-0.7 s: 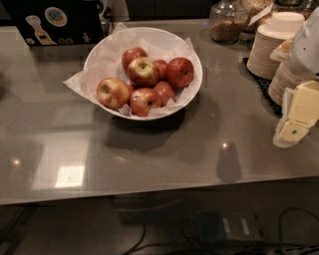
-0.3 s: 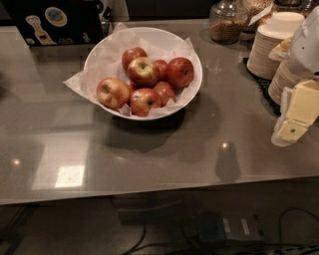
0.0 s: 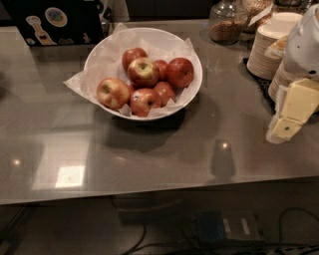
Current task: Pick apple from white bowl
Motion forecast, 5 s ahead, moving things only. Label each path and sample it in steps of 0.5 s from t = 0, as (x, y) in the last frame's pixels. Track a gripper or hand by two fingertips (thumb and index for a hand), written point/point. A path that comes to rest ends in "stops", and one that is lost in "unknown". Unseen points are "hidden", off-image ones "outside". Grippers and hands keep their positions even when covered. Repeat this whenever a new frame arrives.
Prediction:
robot gripper: (271, 140)/(266, 54) (242, 131)/(231, 44) (213, 125)/(196, 36) (202, 123)/(186, 37) (186, 117)/(168, 35) (169, 110)/(148, 33) (157, 105)/(135, 35) (148, 103)/(125, 39) (140, 101)/(119, 46) (133, 100)/(114, 53) (128, 103)/(110, 59)
hand on the left: outside outside outside outside outside outside outside (24, 10)/(31, 16) (24, 19)/(32, 28) (24, 27)/(33, 37) (24, 32)/(32, 40)
hand on the right: outside outside outside outside outside (126, 21)/(135, 22) outside outside outside (106, 25)/(111, 28) (103, 23)/(108, 25)

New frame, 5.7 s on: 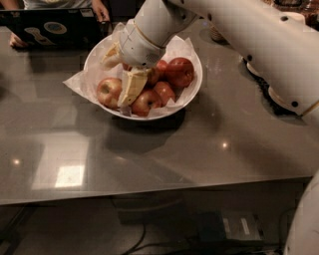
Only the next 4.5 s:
red-yellow apple: (113, 93) (112, 93) (113, 93) (113, 93) (113, 93) (118, 83) (123, 73) (129, 63) (147, 55) (162, 50)
robot gripper: (121, 106)/(103, 66) (120, 107)/(103, 68) (120, 110)/(103, 72) (118, 110)/(103, 78) (118, 110)/(103, 79) (122, 102)/(108, 68) (126, 94)/(112, 56) (131, 85)/(118, 44) (146, 78)/(137, 34) (158, 75)/(152, 29)
hand on the left: (24, 38)/(30, 44) (24, 38)/(30, 44) (23, 38)/(29, 44) (21, 37)/(23, 44) (18, 35)/(15, 39) stops

